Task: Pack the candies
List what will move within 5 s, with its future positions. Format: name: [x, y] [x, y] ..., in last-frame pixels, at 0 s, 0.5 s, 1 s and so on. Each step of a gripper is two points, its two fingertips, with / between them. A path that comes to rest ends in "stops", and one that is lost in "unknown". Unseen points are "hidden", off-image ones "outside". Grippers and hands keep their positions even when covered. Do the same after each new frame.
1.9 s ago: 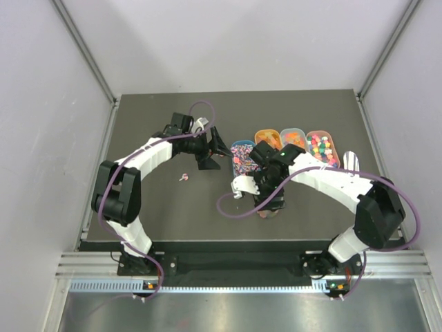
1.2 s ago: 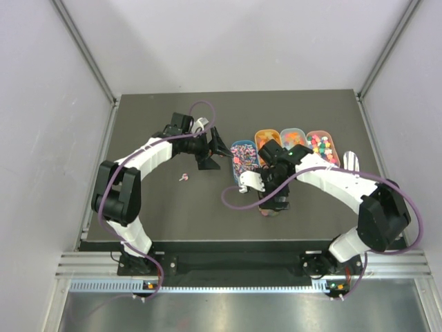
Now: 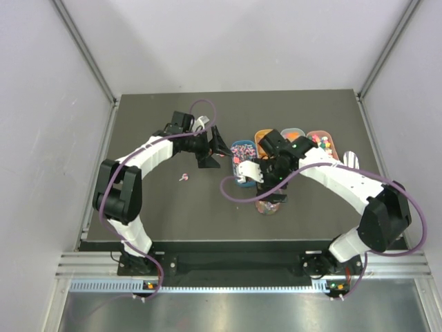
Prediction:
round silver jar lid: [270, 191] [259, 171] [259, 172] [259, 172] [262, 166] [259, 154] [252, 156] [248, 135] [253, 144] [249, 161] [240, 161]
robot's left gripper: [221, 166]/[233, 155] [227, 155]/[235, 150] [220, 163]/[228, 158] [219, 162]/[227, 157] [218, 164]/[227, 158] [229, 162]/[235, 148] [234, 160]/[237, 143] [232, 156]/[238, 154] [226, 156]/[232, 153] [231, 157]/[232, 149] [231, 158]/[232, 147]
robot's right gripper: [273, 202]/[269, 177] [265, 146]/[269, 136] [262, 162]/[265, 155] [265, 166]/[266, 162] [266, 163]/[266, 163] [269, 134]/[269, 134] [263, 148]/[264, 147] [260, 125]/[260, 124] [264, 135]/[265, 135] [258, 152]/[258, 152] [247, 157]/[247, 157]

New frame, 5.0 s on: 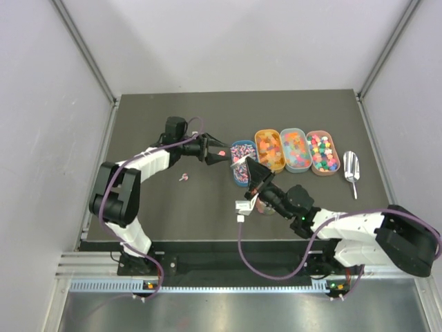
round silver jar lid: [240, 161] [233, 146] [230, 145] [228, 144] [227, 143] [228, 142] [228, 142] [226, 142] [226, 142] [225, 137] [223, 142]
robot's left gripper: [231, 158]/[232, 147] [230, 158]/[231, 149] [224, 154]/[225, 145] [224, 151]/[225, 143] [224, 153]/[225, 144] [220, 153]/[220, 143] [219, 151]/[219, 140] [219, 150]/[219, 140] [218, 150]/[219, 139] [218, 150]/[219, 138] [218, 147]/[219, 140]
robot's right gripper: [247, 157]/[247, 157] [237, 143]/[237, 143] [234, 141]/[234, 141] [229, 139]/[229, 139] [228, 137]/[228, 137] [230, 138]/[230, 138] [230, 140]/[230, 139] [226, 136]/[226, 136] [226, 136]/[226, 136] [226, 134]/[226, 134] [222, 143]/[222, 143]

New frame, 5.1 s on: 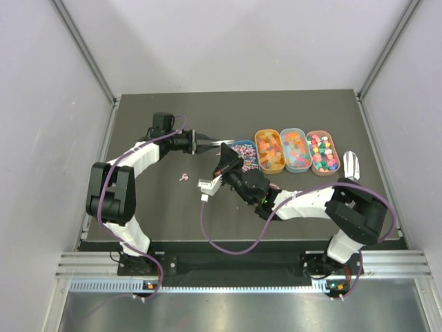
round silver jar lid: [223, 142] [223, 142] hidden [232, 157] [237, 160] [240, 164] [241, 162] hidden hidden hidden hidden
robot's left gripper: [218, 145]/[219, 140] [218, 141]/[218, 139] [217, 143]/[217, 141] [231, 153]/[232, 152] [237, 154]/[238, 152] [240, 154]/[240, 153] [241, 154]/[241, 152] [241, 154]/[241, 152] [234, 154]/[237, 143] [221, 146]/[224, 136] [220, 149]/[224, 139]
robot's right gripper: [222, 144]/[222, 143] [224, 153]/[222, 139] [243, 125]/[259, 99] [253, 165]/[256, 142] [253, 182]/[252, 156] [248, 175]/[249, 148] [241, 174]/[241, 148] [241, 172]/[241, 149] [258, 186]/[257, 164] [272, 205]/[270, 183] [269, 202]/[268, 180]

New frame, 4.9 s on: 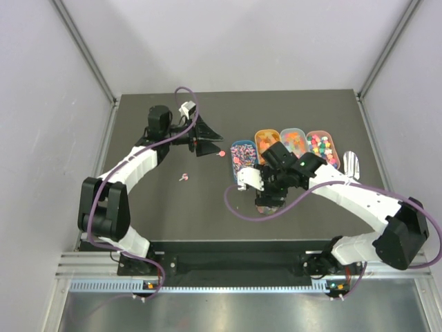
robot's left gripper: [221, 149]/[224, 139] [220, 149]/[223, 139] [220, 149]/[223, 138] [220, 149]/[223, 138] [221, 149]/[223, 138] [221, 149]/[223, 138] [221, 149]/[223, 138] [218, 150]/[224, 142] [217, 155]/[224, 146] [220, 152]/[222, 149] [220, 153]/[222, 149]
robot's right gripper: [270, 204]/[268, 182] [269, 202]/[268, 180] [272, 205]/[270, 184] [271, 204]/[270, 182] [270, 203]/[269, 182] [270, 205]/[269, 181] [274, 206]/[273, 181] [276, 202]/[275, 176] [280, 208]/[278, 182] [269, 187]/[271, 165] [271, 188]/[272, 167]

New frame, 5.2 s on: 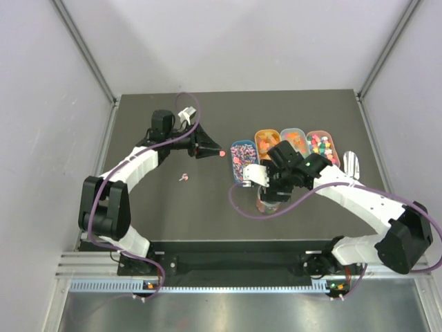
robot's left gripper: [220, 152]/[222, 148] [220, 152]/[222, 148] [220, 151]/[223, 146] [220, 152]/[223, 147] [220, 152]/[223, 147] [220, 152]/[223, 147] [220, 153]/[223, 148] [215, 169]/[222, 159] [233, 203]/[240, 187] [237, 185]/[248, 182] [224, 192]/[235, 203]
robot's right gripper: [276, 196]/[276, 174] [272, 191]/[272, 168] [265, 195]/[262, 171] [264, 189]/[260, 165] [265, 187]/[262, 162] [266, 183]/[263, 158] [267, 179]/[264, 155] [271, 180]/[268, 154] [267, 176]/[266, 148] [272, 172]/[274, 143] [276, 163]/[280, 135]

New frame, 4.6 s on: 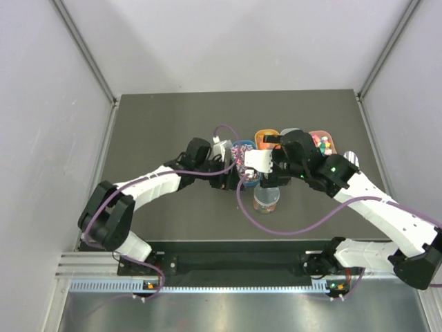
round silver jar lid: [267, 193] [267, 193] [267, 192] [269, 193] [271, 194] [274, 198] [279, 194] [278, 195] stops
clear jar of candies: [266, 199] [266, 199] [266, 199] [268, 199] [271, 200] [273, 204] [277, 200] stops
robot's left gripper: [234, 189]/[246, 190] [226, 189]/[234, 205] [242, 199]/[244, 215] [258, 196]/[258, 213] [262, 197]/[261, 215] [270, 198]/[270, 220] [275, 193]/[277, 214] [273, 194]/[276, 216] [271, 195]/[275, 216] [275, 193]/[279, 213] [271, 197]/[274, 217]
robot's right gripper: [273, 170]/[276, 141] [278, 162]/[283, 133] [279, 153]/[288, 124] [275, 155]/[285, 127] [273, 160]/[282, 132] [274, 173]/[281, 146] [285, 188]/[292, 162] [298, 187]/[307, 163] [297, 200]/[304, 177] [294, 204]/[300, 182] [300, 203]/[308, 181]

